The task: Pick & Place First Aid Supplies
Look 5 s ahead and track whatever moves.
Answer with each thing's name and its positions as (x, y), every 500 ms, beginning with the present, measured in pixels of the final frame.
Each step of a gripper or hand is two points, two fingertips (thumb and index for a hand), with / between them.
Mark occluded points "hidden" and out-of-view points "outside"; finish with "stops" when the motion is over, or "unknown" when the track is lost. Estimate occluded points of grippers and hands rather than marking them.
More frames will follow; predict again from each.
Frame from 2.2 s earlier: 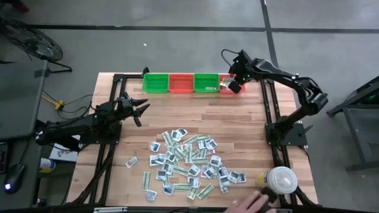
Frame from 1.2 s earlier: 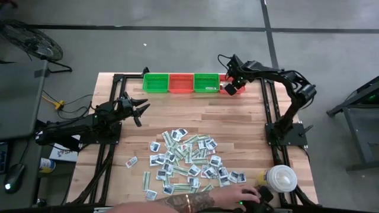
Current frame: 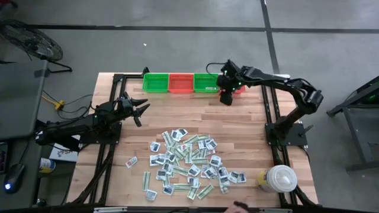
long wrapped adhesive bandage: (202, 138) (202, 138) (202, 138) (202, 138) (202, 138) (202, 138) (202, 138) (203, 137) (206, 133) (211, 118) (213, 93)
robot's right gripper: (218, 96)/(219, 91) (209, 117)/(209, 111) (208, 126)/(209, 121) (208, 129)/(209, 124) (206, 134)/(207, 129) (207, 138)/(208, 133) (206, 140)/(206, 135) (208, 138)/(208, 138) (209, 131)/(209, 131) (215, 117)/(215, 117) (218, 93)/(218, 93)

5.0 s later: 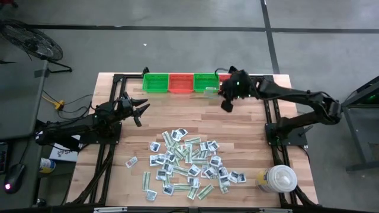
long wrapped adhesive bandage: (213, 93) (224, 87) (229, 85) (229, 85) hidden hidden (229, 85) stops
human hand: outside (256, 204)/(265, 209) (257, 203)/(265, 210) (258, 202)/(265, 210) (247, 207)/(256, 211) outside outside outside outside outside outside
robot's right gripper: (218, 93)/(218, 93) (234, 82)/(234, 82) (234, 82)/(234, 82) (229, 83)/(232, 79) (213, 87)/(215, 82) (205, 100)/(204, 95) (214, 117)/(215, 113) (216, 140)/(214, 135) (214, 146)/(211, 142) stops

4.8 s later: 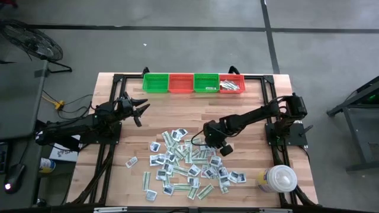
square white and blue wipe packet: (212, 147) (213, 140) (214, 133) (216, 126) (218, 112) (220, 99) (220, 95) (218, 94) (218, 94) (217, 92) (212, 84)
robot's left gripper: (148, 100)/(150, 104) (148, 100)/(150, 104) (148, 100)/(150, 104) (148, 100)/(150, 104) (148, 100)/(150, 104) (148, 100)/(150, 104) (148, 100)/(150, 104) (148, 100)/(150, 104) (146, 96)/(148, 100) (146, 97)/(148, 101) (157, 88)/(159, 92)
robot's right gripper: (214, 145)/(212, 142) (214, 141)/(214, 141) (215, 131)/(215, 131) (217, 125)/(217, 125) (223, 111)/(223, 111) (223, 97)/(223, 97) (219, 93)/(219, 93) (219, 93)/(219, 93) (219, 93)/(219, 93) (220, 92)/(220, 92) (215, 82)/(215, 82)

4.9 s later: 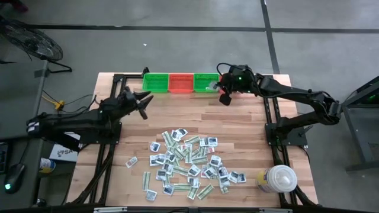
square white and blue wipe packet: (213, 85) (208, 78) (205, 71) (206, 68) (205, 67) (205, 68) (204, 68) (192, 66) (187, 74) (182, 81) (180, 86)
robot's left gripper: (153, 92)/(155, 95) (176, 74)/(178, 78) (196, 66)/(198, 74) (202, 65)/(204, 72) (204, 65)/(205, 70) (204, 67)/(204, 68) (204, 67)/(204, 67) (190, 66)/(190, 66) (183, 74)/(183, 74) (184, 79)/(184, 79) (184, 78)/(185, 80)
robot's right gripper: (216, 84)/(216, 84) (207, 77)/(207, 77) (207, 70)/(207, 70) (207, 67)/(207, 67) (206, 68)/(206, 68) (206, 69)/(206, 69) (205, 70)/(206, 69) (217, 65)/(223, 59) (219, 67)/(225, 61) (220, 69)/(225, 63) (220, 71)/(225, 66)

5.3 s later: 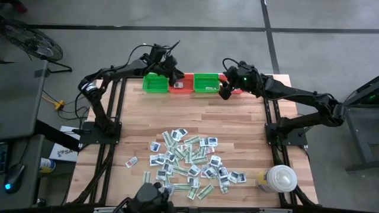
robot's left gripper: (183, 74)/(184, 77) (176, 96)/(176, 100) (174, 116)/(174, 119) (170, 126)/(171, 128) (171, 129)/(172, 131) (172, 131)/(173, 133) (173, 131)/(174, 133) (174, 129)/(174, 131) (167, 121)/(168, 124) (157, 112)/(157, 116) (154, 119)/(154, 123)
robot's right gripper: (218, 80)/(222, 74) (216, 88)/(219, 82) (216, 91)/(218, 85) (216, 91)/(218, 85) (216, 91)/(218, 85) (216, 92)/(218, 86) (216, 92)/(218, 86) (213, 97)/(215, 91) (207, 105)/(208, 100) (190, 119)/(191, 113) (182, 129)/(182, 123)

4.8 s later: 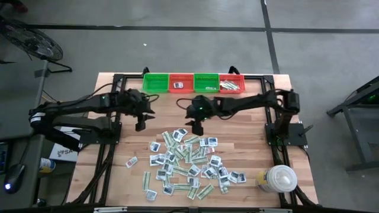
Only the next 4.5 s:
square white and blue wipe packet: (182, 132) (182, 132) (182, 132) (182, 132) (181, 130) (178, 121) (180, 95) (180, 83) (181, 81) (178, 84)
robot's left gripper: (154, 115)/(155, 119) (153, 122)/(153, 126) (153, 122)/(153, 126) (153, 122)/(153, 126) (153, 123)/(153, 127) (154, 122)/(154, 126) (156, 118)/(156, 122) (155, 113)/(156, 117) stops
robot's right gripper: (185, 125)/(185, 119) (183, 133)/(183, 127) (182, 132)/(183, 126) (181, 132)/(181, 127) (182, 131)/(182, 130) (178, 118)/(178, 118) (182, 92)/(182, 92) (182, 81)/(182, 81) (183, 80)/(183, 80) (182, 81)/(184, 79)

